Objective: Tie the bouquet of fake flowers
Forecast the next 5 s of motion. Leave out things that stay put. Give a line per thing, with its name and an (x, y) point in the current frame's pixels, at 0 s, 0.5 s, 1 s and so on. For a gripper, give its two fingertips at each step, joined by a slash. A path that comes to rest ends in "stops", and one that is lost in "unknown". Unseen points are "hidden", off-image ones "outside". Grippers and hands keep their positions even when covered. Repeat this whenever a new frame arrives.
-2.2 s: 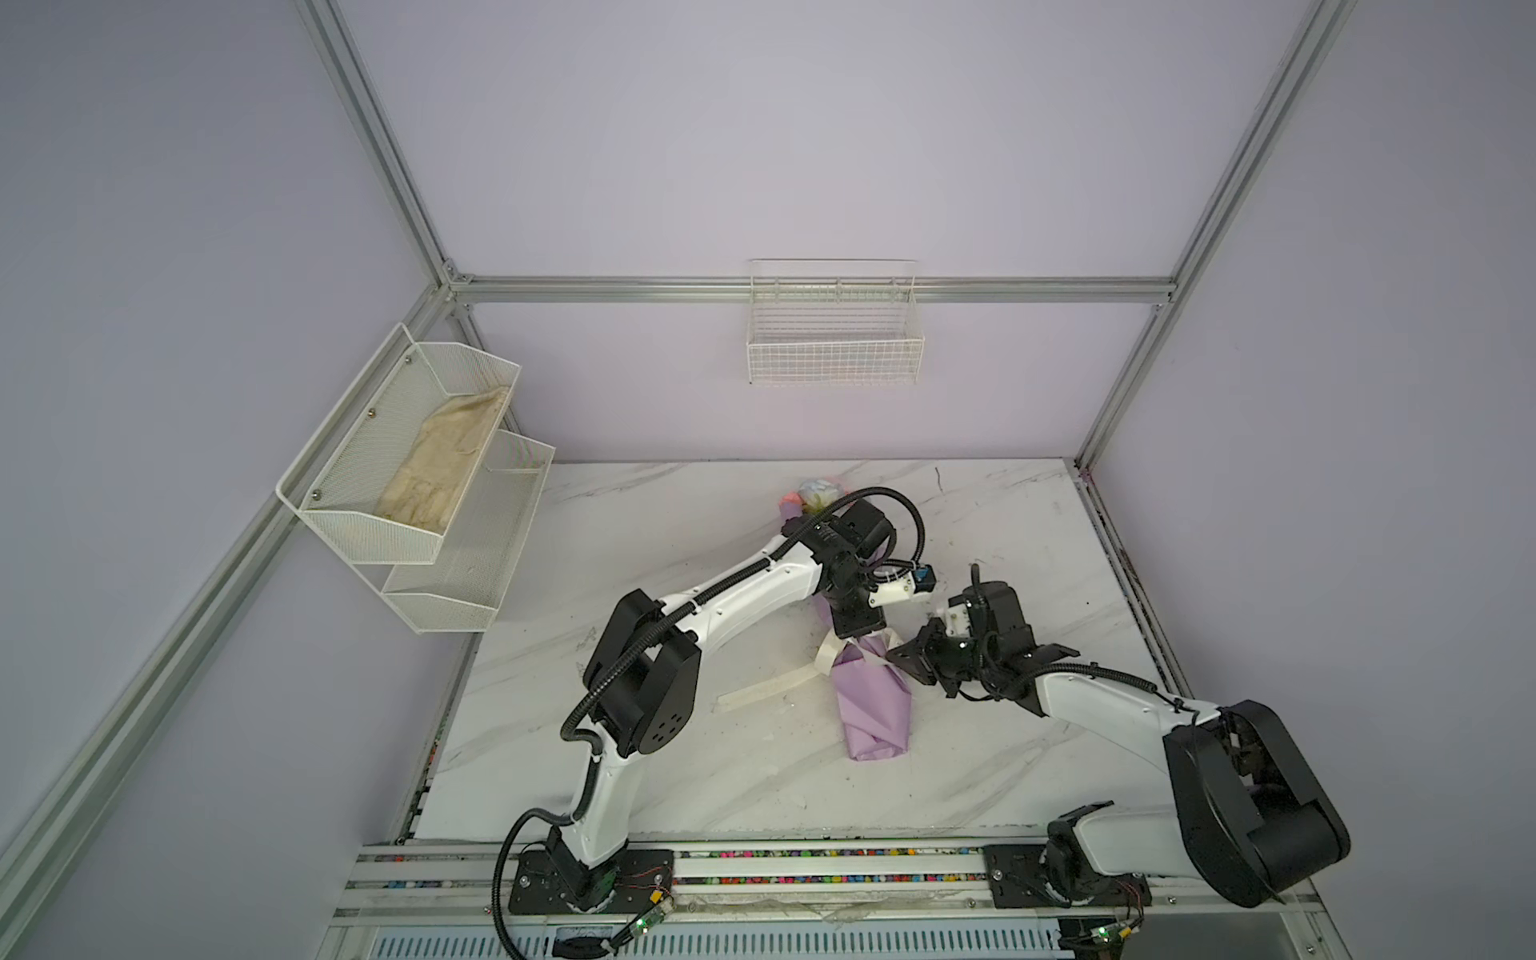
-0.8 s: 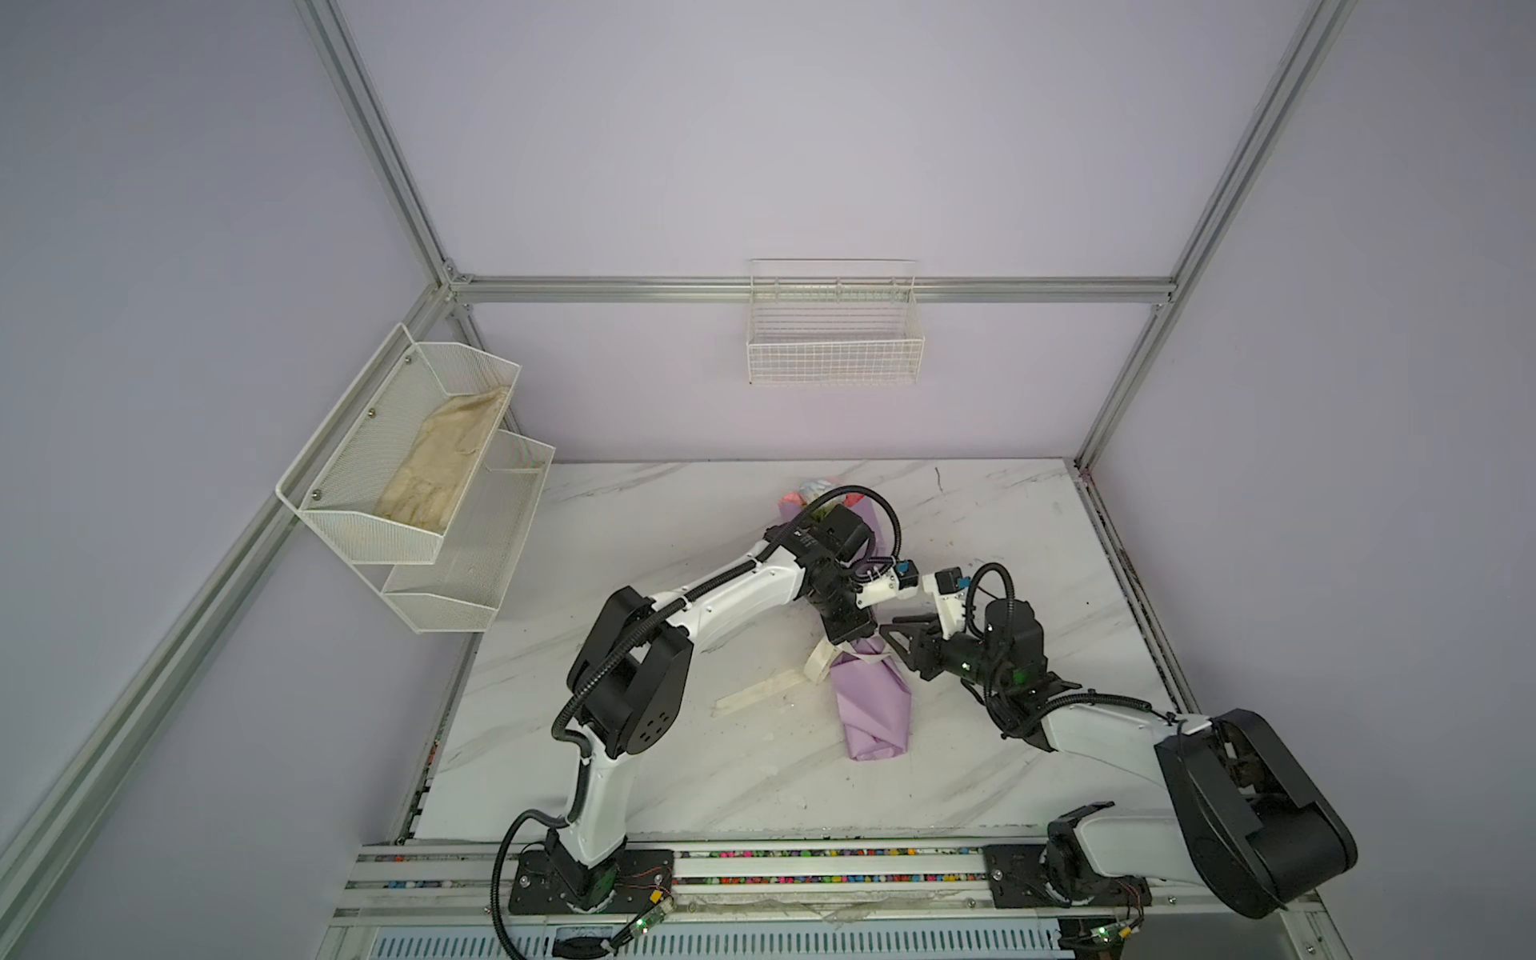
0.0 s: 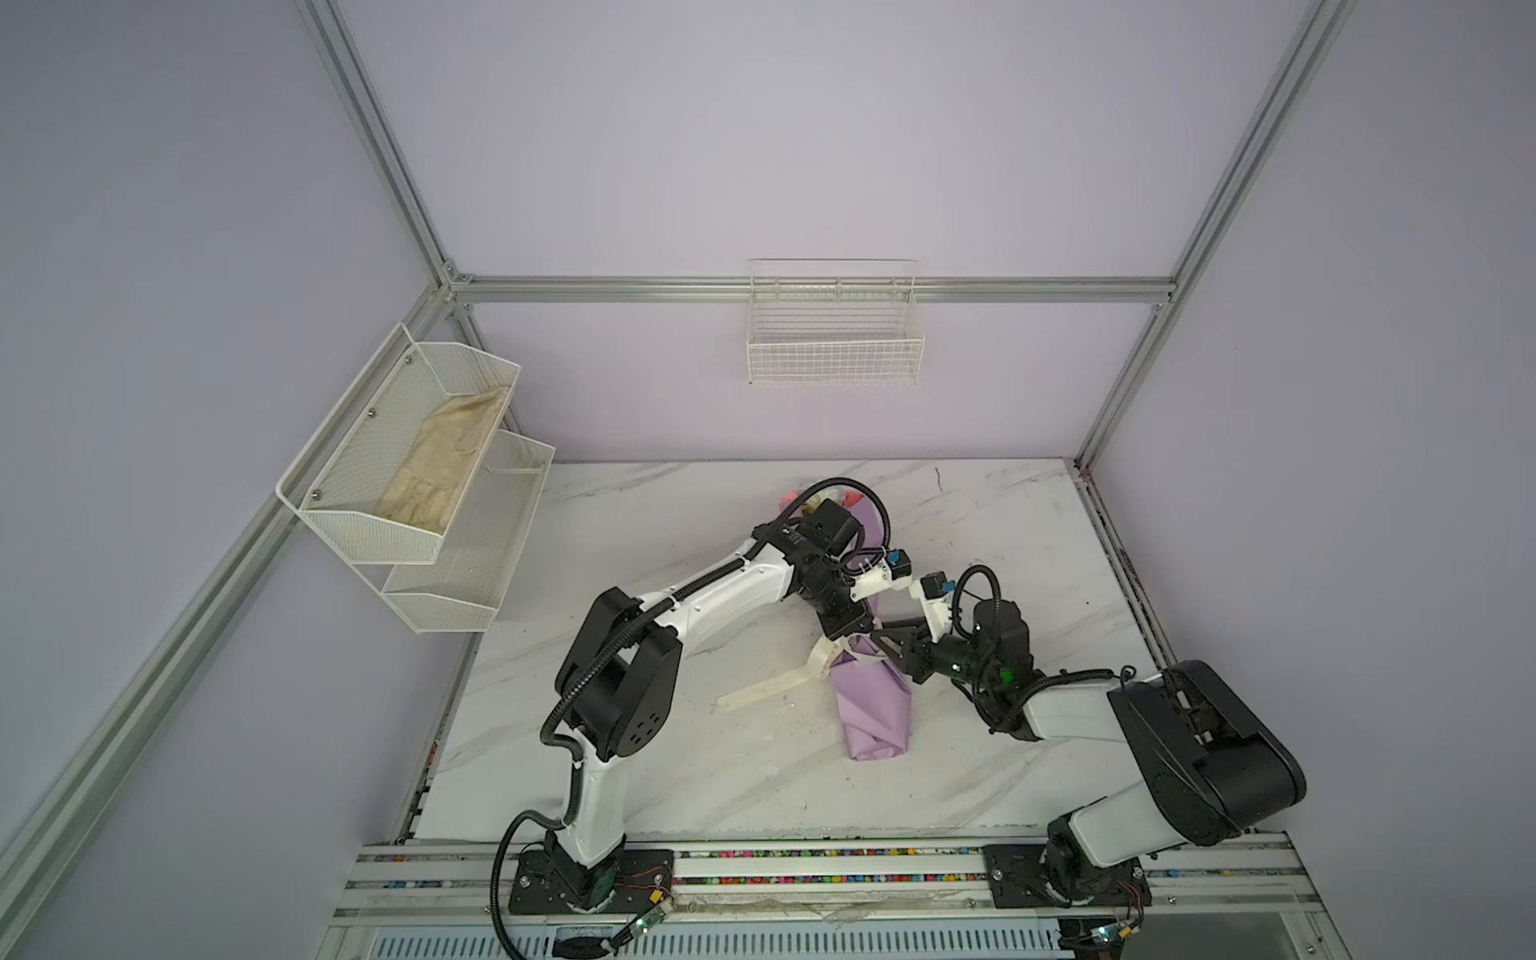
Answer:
robot's left gripper: (870, 628)/(871, 630) (871, 624)/(875, 634) (831, 596)/(850, 620) (810, 647)/(831, 665) (822, 670)/(823, 671) (819, 669)/(822, 671) (815, 677)/(816, 678) (805, 664)/(805, 665) (796, 652)/(796, 653) stops
robot's right gripper: (870, 637)/(879, 630) (875, 629)/(875, 628) (880, 629)/(881, 629) (878, 622)/(879, 622) (878, 618)/(878, 617) (892, 611)/(893, 611) (887, 609)/(888, 609) (906, 607)/(907, 608) (911, 622)/(912, 623) (921, 624)/(922, 624) (911, 606)/(927, 617)

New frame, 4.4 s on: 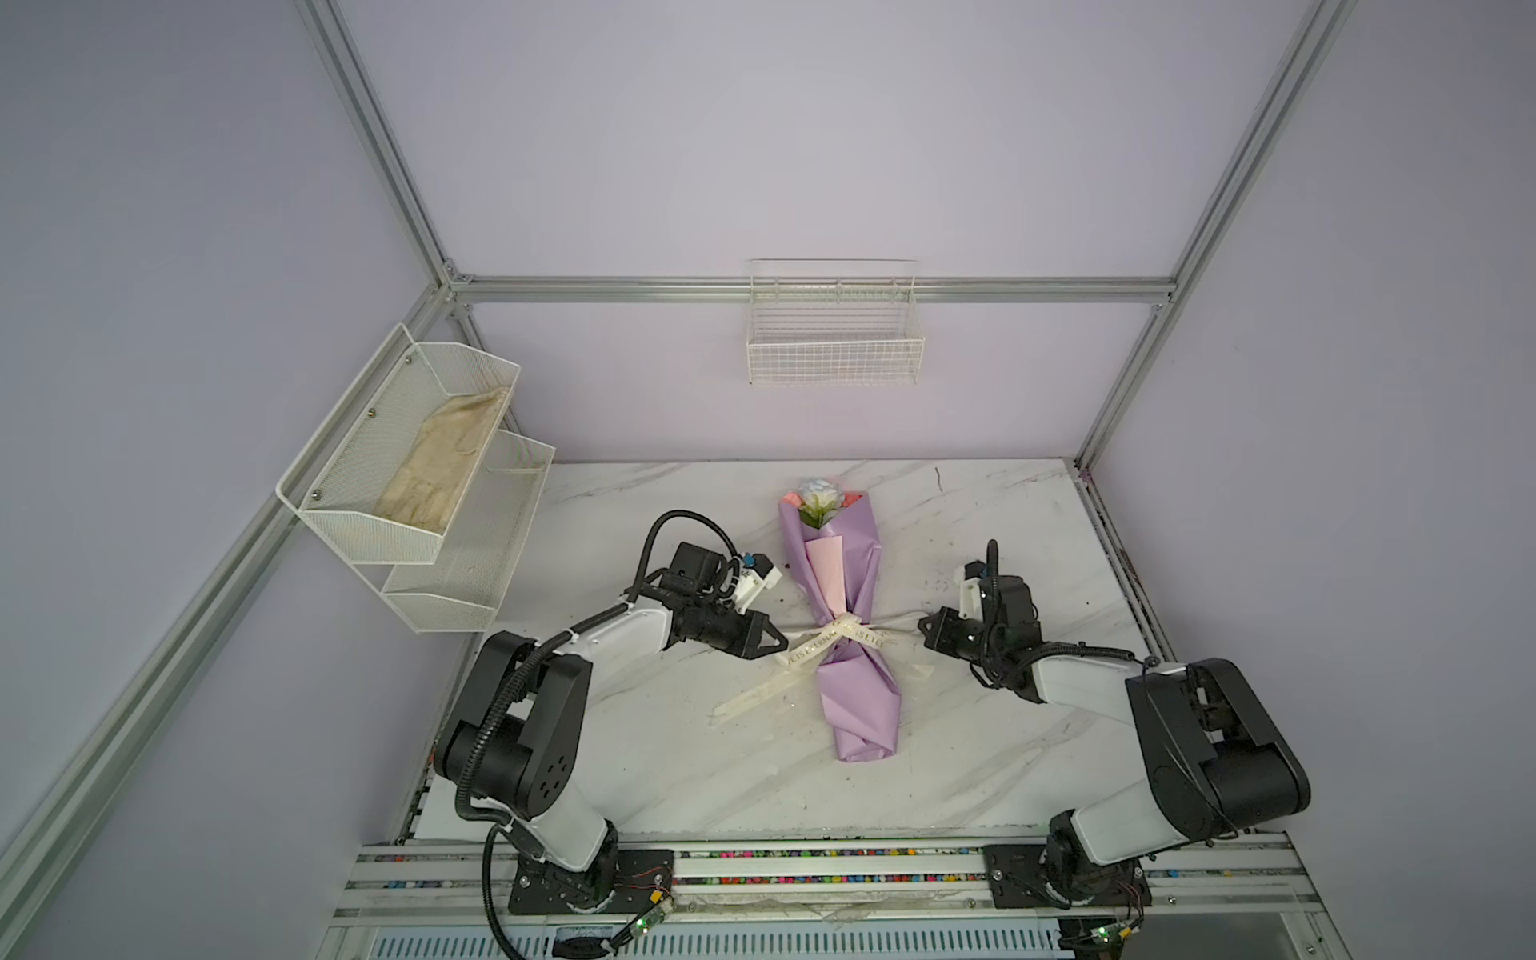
robot's left gripper: (786, 645)/(787, 645) (786, 645)/(787, 645) (788, 646)/(789, 646) (789, 646)/(790, 646) (788, 646)/(788, 647) (780, 651)/(781, 651) (772, 656)/(773, 656) (765, 655)/(765, 655) (766, 637)/(782, 642) (751, 644)/(778, 652) (759, 650)/(787, 653)
robot's right gripper: (920, 624)/(921, 624) (911, 609)/(923, 616) (886, 603)/(899, 621) (874, 605)/(883, 621) (871, 615)/(872, 616) (884, 614)/(885, 616) (895, 608)/(895, 609) (911, 606)/(912, 607) (902, 602)/(903, 603) stops

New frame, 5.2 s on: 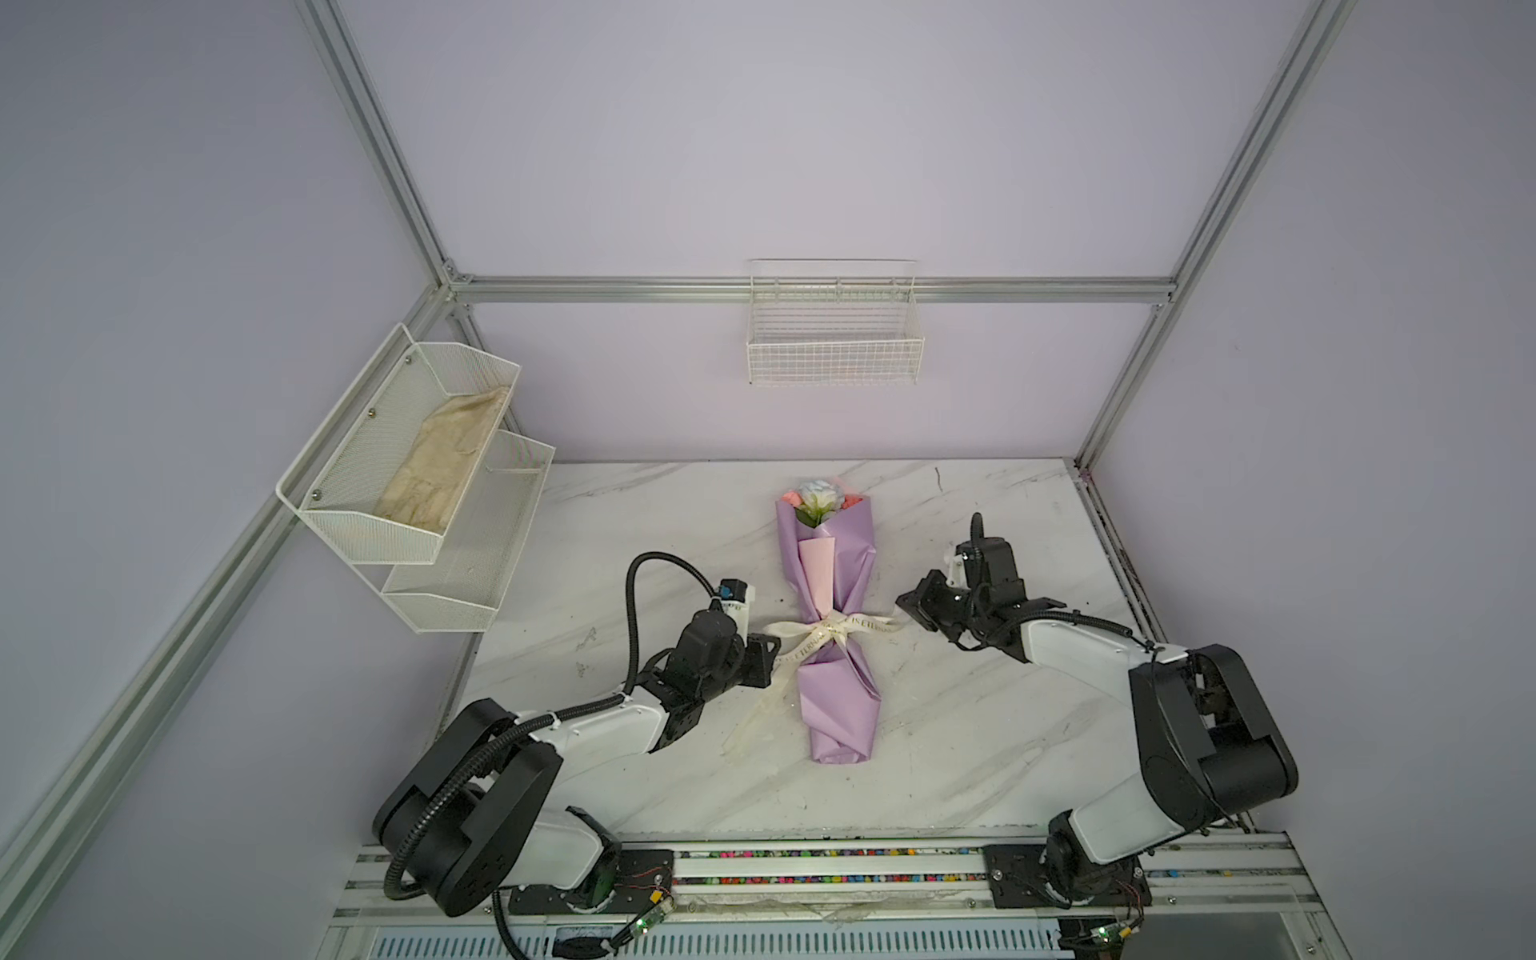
robot's left gripper: (767, 641)/(779, 643) (749, 641)/(750, 641) (746, 631)/(769, 646) (778, 673)/(785, 682) (767, 652)/(781, 680) (782, 646)/(794, 674) (790, 657)/(791, 658) (784, 666)/(784, 667) (754, 684)/(755, 685) (735, 688)/(736, 689) (743, 696)/(744, 697)

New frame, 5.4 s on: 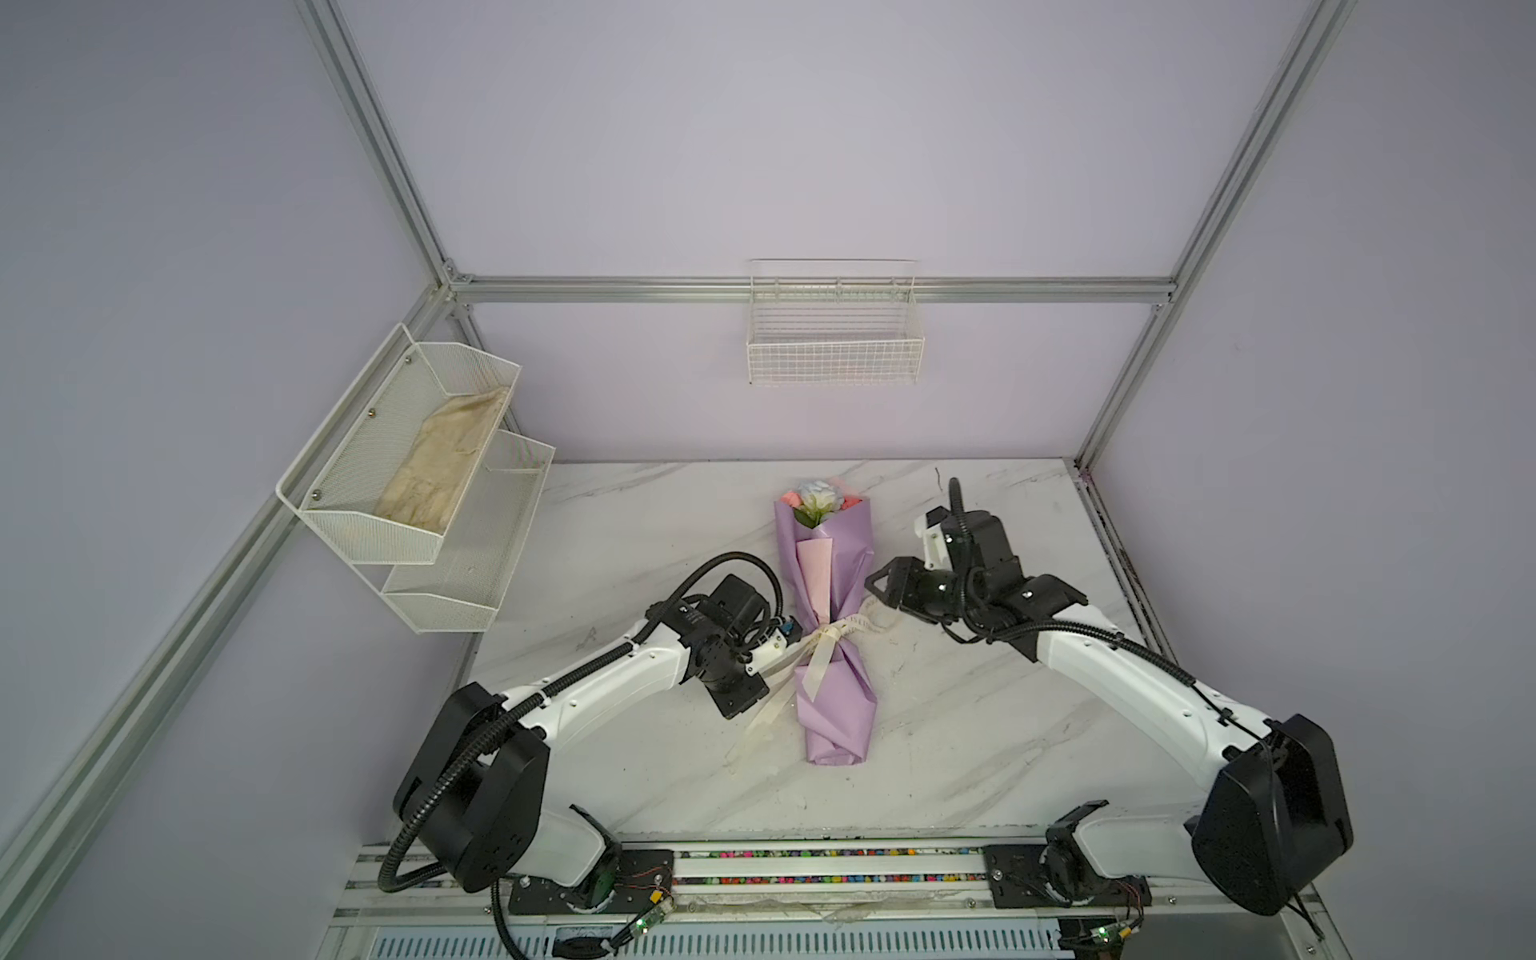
robot's right gripper: (865, 583)/(886, 593) (808, 643)/(823, 647) (830, 656)/(831, 656) (864, 755)/(876, 754) (908, 600)/(932, 612) (868, 594)/(889, 601) (866, 612)/(876, 615) (902, 602)/(903, 602) (924, 602)/(925, 602) (932, 607)/(933, 607) (943, 611)/(945, 611)

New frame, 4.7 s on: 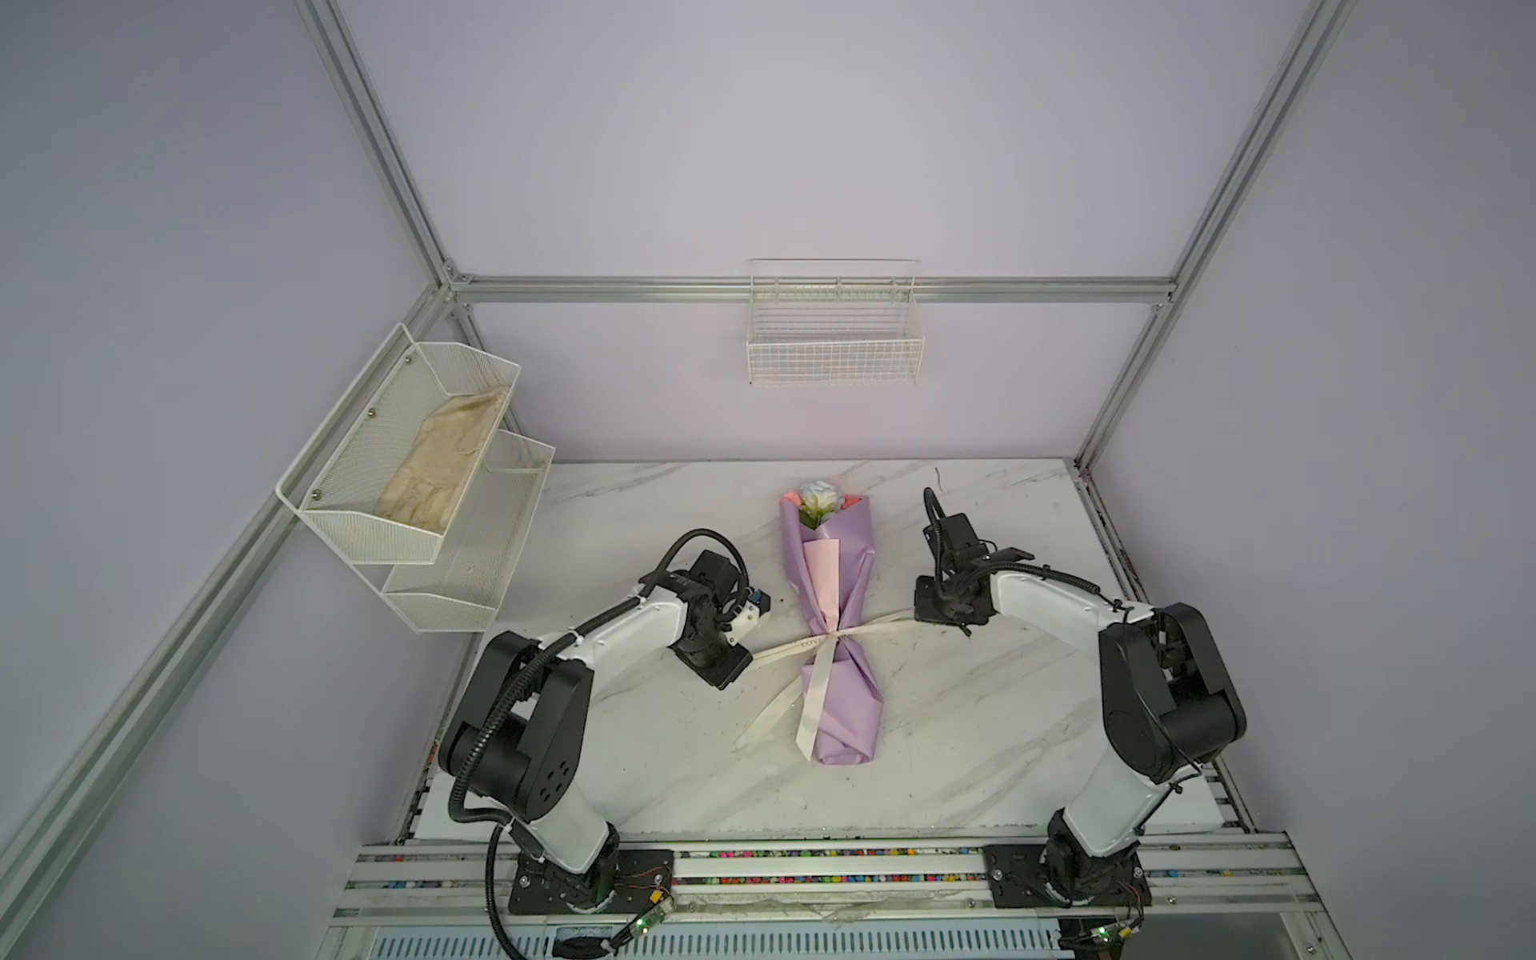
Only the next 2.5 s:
robot's left gripper: (728, 681)/(729, 682) (730, 672)/(731, 672) (697, 612)/(734, 636) (602, 585)/(666, 586) (577, 599)/(637, 595) (597, 586)/(653, 588)
robot's right gripper: (935, 609)/(937, 610) (946, 617)/(947, 617) (966, 560)/(994, 566) (999, 571)/(1054, 585) (964, 560)/(1018, 560) (977, 551)/(1033, 556)

